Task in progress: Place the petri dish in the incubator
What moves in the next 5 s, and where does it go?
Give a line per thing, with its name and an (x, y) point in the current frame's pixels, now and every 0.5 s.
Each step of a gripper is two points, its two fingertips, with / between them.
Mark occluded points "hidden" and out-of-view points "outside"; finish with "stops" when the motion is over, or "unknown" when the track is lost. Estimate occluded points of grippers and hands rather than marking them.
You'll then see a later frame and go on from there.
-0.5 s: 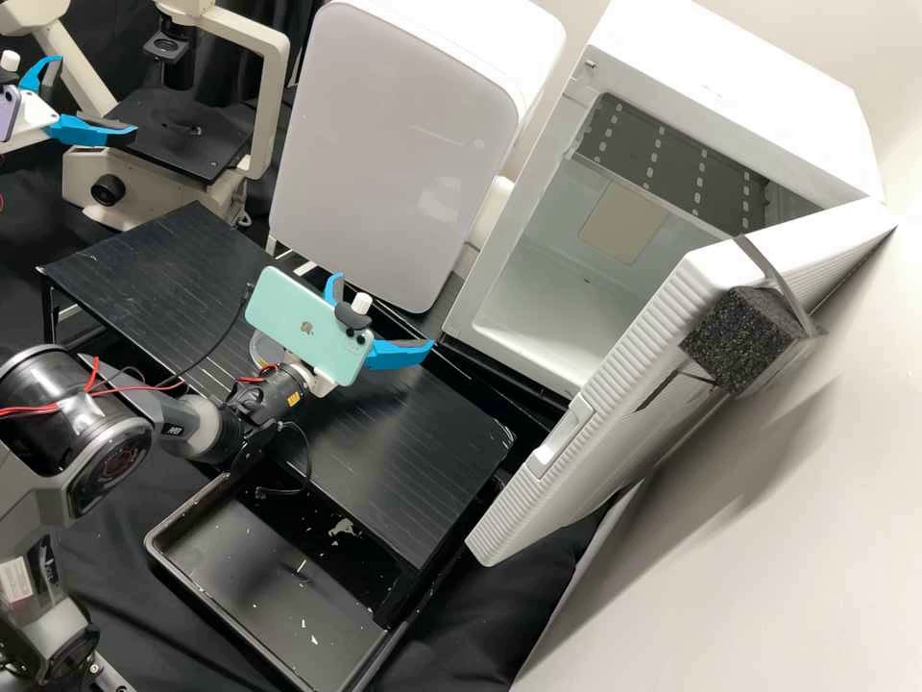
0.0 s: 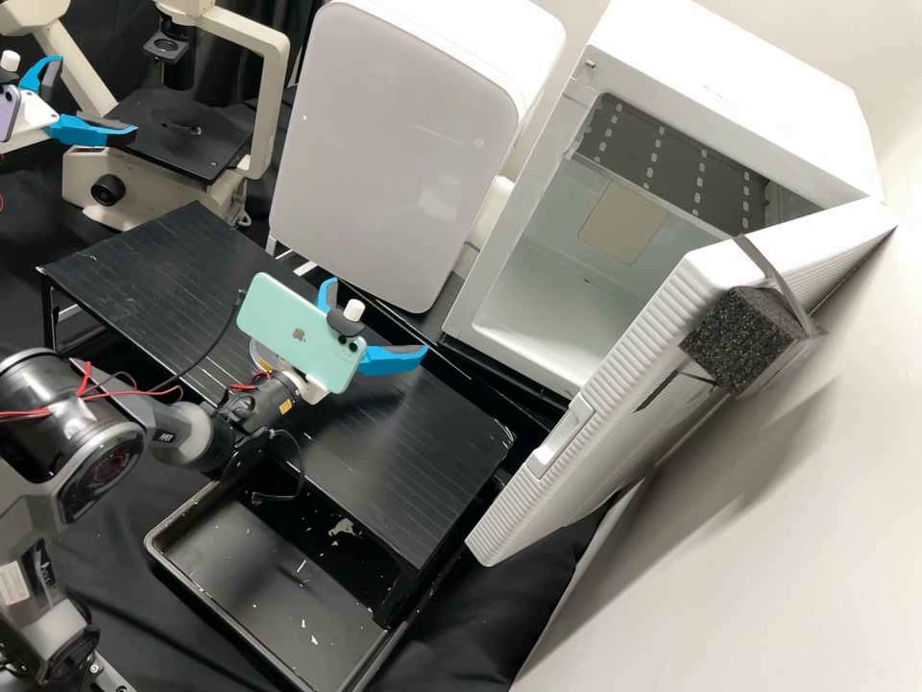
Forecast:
clear petri dish: (288, 349) (288, 349) (288, 349) (288, 349) (288, 349) (291, 350) (294, 352) (353, 363) (466, 368) (539, 350) (555, 348)
right gripper: (336, 278)/(428, 346) (296, 290)/(395, 355) (257, 302)/(361, 365) (237, 309)/(343, 370) (247, 311)/(348, 368) (257, 312)/(346, 363) (264, 315)/(345, 361) (326, 323)/(401, 375) (447, 325)/(510, 389) (523, 310)/(579, 375) (542, 308)/(594, 373)

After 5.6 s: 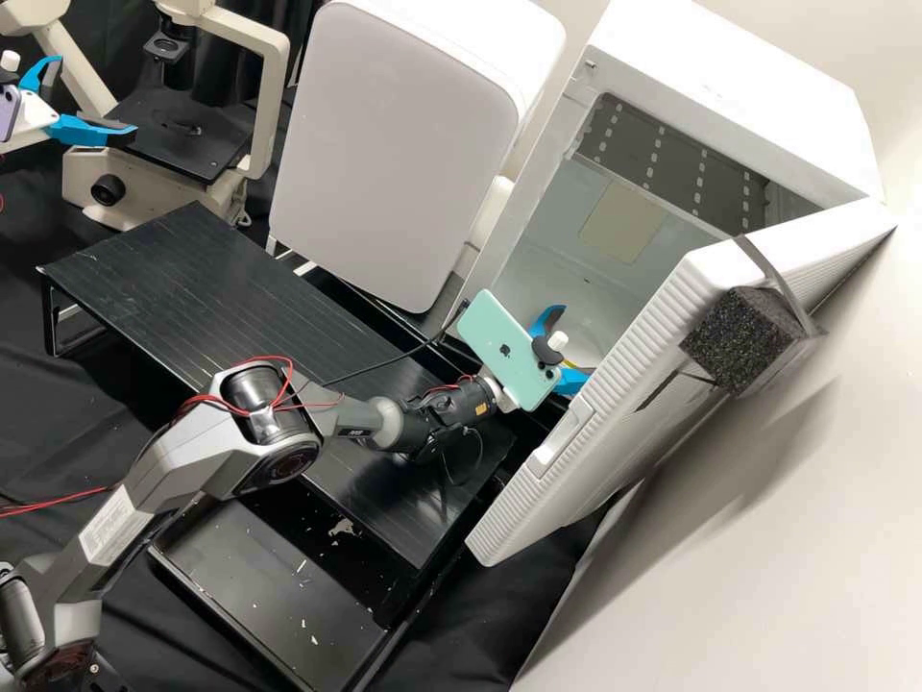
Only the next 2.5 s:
right gripper: (565, 306)/(611, 370) (559, 300)/(610, 363) (553, 295)/(612, 362) (532, 295)/(601, 370) (507, 297)/(586, 381) (487, 298)/(575, 389)

